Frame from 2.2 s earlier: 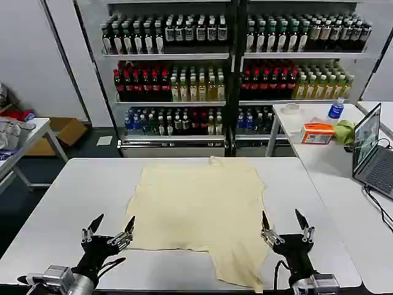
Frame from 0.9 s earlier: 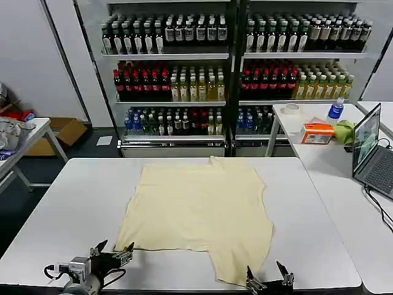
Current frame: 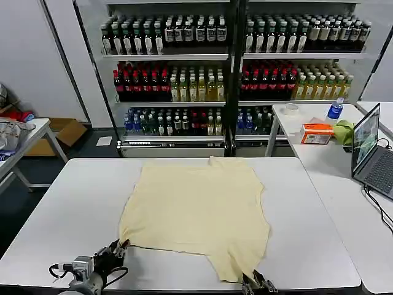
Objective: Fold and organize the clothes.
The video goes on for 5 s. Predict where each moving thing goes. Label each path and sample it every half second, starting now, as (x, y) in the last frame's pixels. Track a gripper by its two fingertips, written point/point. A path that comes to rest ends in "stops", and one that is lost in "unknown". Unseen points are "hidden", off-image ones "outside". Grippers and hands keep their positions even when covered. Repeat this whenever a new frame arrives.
pale yellow T-shirt: (200, 213) (200, 214) (198, 209) (198, 204) (198, 199) stops
robot's left gripper: (124, 244)/(124, 244) (126, 242)/(126, 242) (123, 238)/(123, 238) (124, 234)/(124, 234) (125, 225)/(125, 225) (131, 211)/(132, 211) (127, 206)/(146, 209) (126, 209)/(146, 212) (120, 213)/(140, 215) (132, 214)/(132, 214) (134, 218)/(134, 218)
robot's right gripper: (248, 274)/(250, 273) (253, 267)/(253, 267) (263, 252)/(263, 252) (262, 234)/(262, 234) (255, 218)/(255, 218) (249, 205)/(249, 205) (233, 202)/(254, 195) (237, 205)/(257, 198) (248, 214)/(268, 208) (257, 223)/(267, 221) (262, 227)/(262, 227)

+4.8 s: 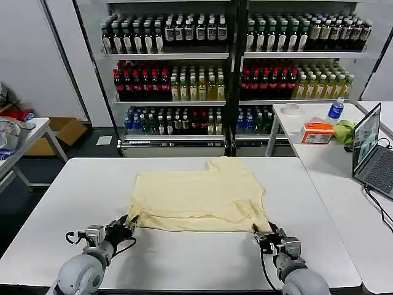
pale yellow T-shirt: (199, 199) (201, 200) (203, 207) (205, 218) (206, 228) (206, 230) stops
robot's left gripper: (133, 215)/(133, 215) (135, 221)/(135, 221) (133, 229)/(134, 229) (129, 242)/(130, 242) (115, 257)/(135, 257) (101, 248)/(125, 249) (97, 221)/(120, 221) (109, 198)/(129, 197) (122, 191)/(141, 191) (134, 195)/(153, 196) (147, 197)/(147, 197)
robot's right gripper: (261, 226)/(261, 226) (264, 229)/(264, 229) (267, 238)/(267, 238) (273, 252)/(273, 252) (268, 265)/(291, 257) (270, 235)/(294, 229) (257, 200)/(279, 196) (239, 180)/(258, 177) (236, 172)/(254, 170) (238, 176)/(255, 174) (245, 181)/(245, 181)

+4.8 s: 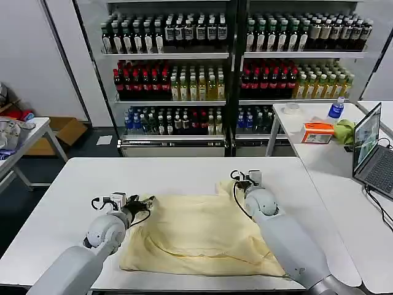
pale yellow T-shirt: (206, 232) (205, 232) (205, 232) (206, 232) (207, 233) (207, 239) (206, 245) (206, 246) (206, 246) (206, 246) (188, 243)
robot's left gripper: (145, 196)/(146, 196) (148, 199)/(148, 199) (148, 196)/(148, 196) (143, 191)/(144, 191) (140, 197)/(141, 197) (139, 213)/(139, 213) (133, 229)/(153, 233) (126, 229)/(147, 231) (139, 236)/(140, 236) (144, 240)/(145, 240) (130, 234)/(131, 234)
robot's right gripper: (245, 179)/(245, 179) (244, 182)/(244, 182) (243, 178)/(243, 178) (252, 167)/(252, 167) (262, 179)/(262, 179) (270, 206)/(270, 206) (260, 228)/(282, 227) (262, 234)/(285, 233) (268, 236)/(292, 235) (270, 235)/(295, 234) (273, 233)/(298, 233)

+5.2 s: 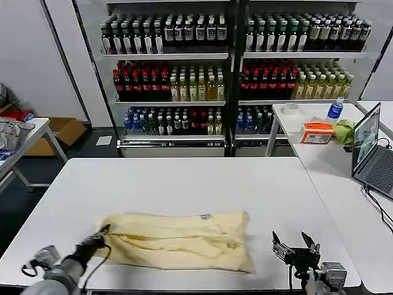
pale yellow T-shirt: (177, 241) (155, 236) (170, 236) (182, 236) (185, 237) (186, 237) (187, 237) (187, 237) (188, 237) (188, 237) (162, 231)
robot's left gripper: (115, 227)/(115, 227) (84, 211)/(84, 211) (121, 203)/(122, 203) (166, 206)/(166, 206) (187, 218)/(200, 209) (191, 210)/(205, 202) (151, 217)/(167, 210) (144, 227)/(160, 221) (162, 226)/(162, 226) (163, 226)/(164, 226) (153, 219)/(153, 218)
robot's right gripper: (274, 232)/(299, 232) (275, 231)/(299, 231) (273, 232)/(297, 232) (272, 231)/(295, 230) (270, 229)/(293, 228) (268, 229)/(291, 228) (265, 228)/(288, 227) (267, 229)/(291, 227) (271, 229)/(295, 228) (275, 230)/(299, 229) (277, 228)/(301, 227)

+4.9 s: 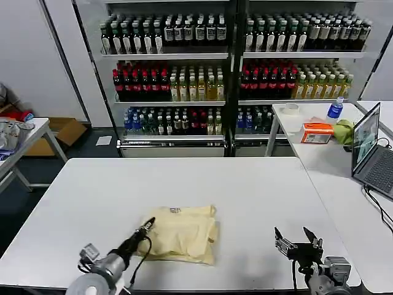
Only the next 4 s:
pale yellow T-shirt: (179, 234) (93, 220) (93, 218) (133, 217) (177, 210) (191, 211) (203, 211) stops
robot's left gripper: (157, 221)/(158, 221) (90, 206)/(90, 206) (83, 196)/(84, 196) (148, 212)/(148, 212) (193, 204)/(194, 204) (210, 194)/(230, 194) (185, 179)/(205, 178) (111, 188)/(135, 184) (95, 195)/(121, 193)
robot's right gripper: (276, 228)/(301, 228) (273, 224)/(297, 224) (267, 224)/(291, 223) (267, 230)/(291, 229) (271, 225)/(295, 225) (273, 218)/(298, 217) (267, 207)/(292, 204) (260, 199)/(284, 196) (261, 199)/(286, 196)

